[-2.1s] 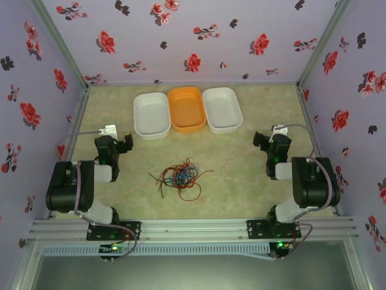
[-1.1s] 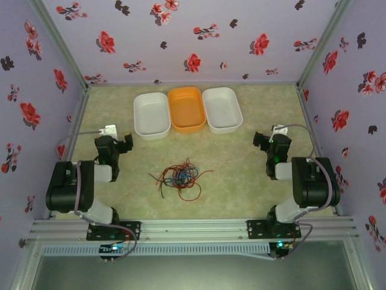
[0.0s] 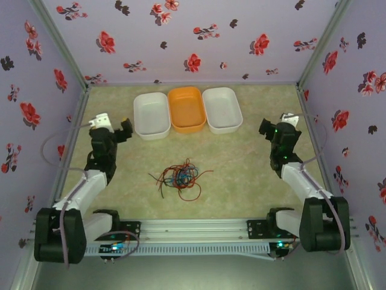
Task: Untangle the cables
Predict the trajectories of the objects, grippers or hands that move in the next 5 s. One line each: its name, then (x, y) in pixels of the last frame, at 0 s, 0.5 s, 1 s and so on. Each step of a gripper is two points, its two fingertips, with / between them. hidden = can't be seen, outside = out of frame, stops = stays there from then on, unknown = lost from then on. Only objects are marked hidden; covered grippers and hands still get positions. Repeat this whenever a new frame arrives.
tangled cable bundle: (181, 178) (181, 178) (181, 178) (181, 178) (181, 177) (180, 177) (180, 177) (181, 174) (181, 165) (180, 156) (179, 153)
red cable: (190, 176) (190, 176) (190, 176) (190, 176) (190, 175) (190, 175) (190, 175) (190, 172) (191, 163) (191, 155) (189, 151)
red cable: (183, 172) (183, 172) (183, 172) (183, 172) (183, 172) (183, 171) (183, 172) (183, 169) (185, 160) (185, 151) (184, 147)
red cable: (173, 175) (173, 175) (173, 175) (173, 175) (173, 174) (173, 174) (173, 175) (174, 172) (174, 164) (174, 157) (174, 154)
robot's left gripper: (102, 125)/(124, 119) (128, 131)/(150, 130) (151, 145)/(172, 148) (171, 156)/(188, 163) (177, 161)/(183, 163) (181, 147)/(185, 149) (165, 153)/(182, 158) (176, 164)/(184, 166) (186, 147)/(186, 147) (183, 143)/(184, 143) (181, 138)/(181, 138)
robot's right gripper: (269, 121)/(290, 128) (251, 118)/(272, 124) (229, 127)/(251, 131) (220, 142)/(240, 145) (217, 147)/(236, 150) (211, 150)/(223, 152) (202, 160)/(210, 161) (204, 168)/(212, 168) (213, 165)/(224, 166) stops

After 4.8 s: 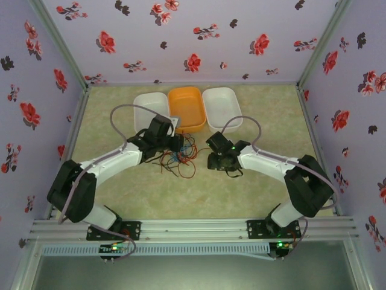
red cable: (190, 153) (188, 149) (188, 148) (189, 147) (189, 147) (188, 148) (187, 149) (187, 149) (188, 149) (195, 147) (218, 138)
robot's left gripper: (182, 140)/(182, 140) (180, 135)/(180, 135) (180, 132)/(180, 132) (178, 132)/(178, 132) (177, 132)/(177, 132) (176, 132)/(177, 132) (177, 133)/(177, 133) (177, 134)/(177, 134) (177, 134)/(177, 134) (177, 135)/(177, 135) (175, 140)/(175, 140)
robot's right gripper: (213, 164)/(225, 165) (211, 162)/(223, 164) (198, 160)/(208, 163) (194, 158)/(202, 161) (201, 151)/(209, 153) (196, 151)/(207, 152) (194, 151)/(206, 152) (192, 149)/(205, 150) (193, 151)/(200, 152) (201, 153)/(201, 153) (223, 138)/(224, 138)

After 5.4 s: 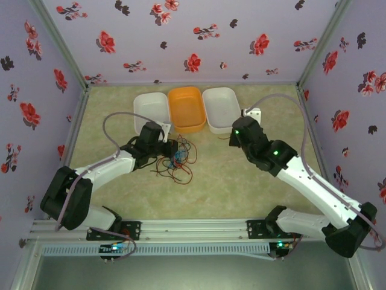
red cable: (236, 130) (250, 120) (248, 111) (237, 107) (229, 111) (229, 116) stops
red cable: (185, 153) (186, 155) (189, 157) (191, 159) stops
robot's left gripper: (177, 145)/(177, 145) (179, 147)/(180, 147) (184, 148)/(184, 148) (183, 144)/(191, 146) (175, 137)/(192, 141) (166, 134)/(184, 135) (164, 136)/(182, 136) (171, 137)/(185, 139) (178, 145)/(188, 146) (179, 148)/(186, 149) (180, 149)/(183, 149)
robot's right gripper: (240, 128)/(241, 128) (257, 116)/(257, 117) (260, 102)/(261, 102) (238, 95)/(238, 95) (232, 104)/(232, 104) (231, 111)/(233, 111) (225, 111)/(235, 112) (220, 122)/(230, 123) (208, 150)/(216, 150) (201, 156)/(208, 156) (206, 157)/(207, 157)

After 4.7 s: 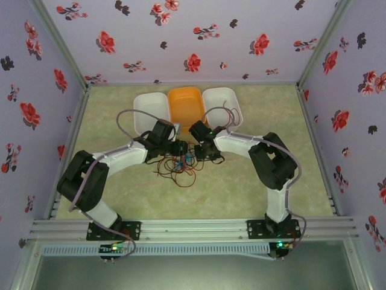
red cable: (192, 159) (194, 157) (199, 149) (217, 117) (218, 110) (218, 103) (221, 109) (221, 115) stops
robot's left gripper: (179, 148)/(186, 148) (179, 148)/(181, 148) (174, 146)/(177, 147) (175, 147)/(177, 147) (175, 147)/(181, 148) (167, 141)/(186, 145) (163, 137)/(183, 141) (162, 136)/(182, 139) stops
robot's right gripper: (201, 158)/(207, 158) (209, 152)/(210, 152) (222, 126)/(222, 126) (230, 92)/(231, 92) (227, 68)/(228, 68) (233, 66)/(234, 66) (235, 79)/(235, 79) (230, 97)/(230, 97) (225, 107)/(229, 106) (222, 100)/(234, 99) (218, 117)/(230, 118)

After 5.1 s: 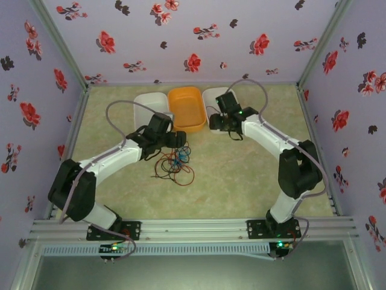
tangled cable bundle: (175, 164) (175, 164) (175, 164) (177, 160) (178, 160) (179, 161) (180, 164) (182, 167) (185, 167) (188, 168) (189, 167)
red cable: (170, 163) (170, 163) (170, 163) (172, 159) (174, 158) (175, 158) (176, 160) (180, 158) (186, 153) (193, 144) (201, 118)
robot's left gripper: (165, 135)/(182, 136) (170, 140)/(179, 140) (178, 146)/(179, 146) (182, 141)/(182, 141) (185, 142)/(185, 142) (186, 143)/(186, 143) (189, 145)/(189, 145) (190, 144)/(190, 144) (192, 145)/(192, 145) (180, 129)/(189, 136) (160, 120)/(178, 124)
robot's right gripper: (214, 124)/(226, 124) (201, 135)/(211, 136) (199, 135)/(210, 136) (198, 140)/(207, 139) (193, 138)/(202, 136) (193, 141)/(201, 138) (193, 141)/(201, 137) (196, 145)/(204, 140) (198, 146)/(203, 142) (204, 132)/(204, 131) (211, 109)/(212, 109)

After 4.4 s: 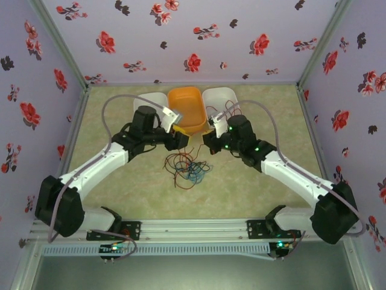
red cable: (191, 150) (199, 123) (207, 96) (216, 81) (225, 83) (227, 92) (223, 103) (221, 105) stops
robot's left gripper: (185, 132)/(191, 138) (162, 120)/(180, 125) (150, 122)/(169, 122) (149, 123)/(168, 122) (149, 123)/(168, 122) (151, 126)/(170, 125) (151, 127)/(170, 126) stops
robot's right gripper: (203, 136)/(203, 135) (210, 112)/(210, 112) (222, 88)/(222, 87) (233, 66)/(234, 66) (242, 72)/(242, 72) (243, 82)/(243, 82) (242, 95)/(243, 95) (243, 102)/(244, 102) (243, 107)/(243, 107) (240, 108)/(240, 107) (234, 106)/(235, 106)

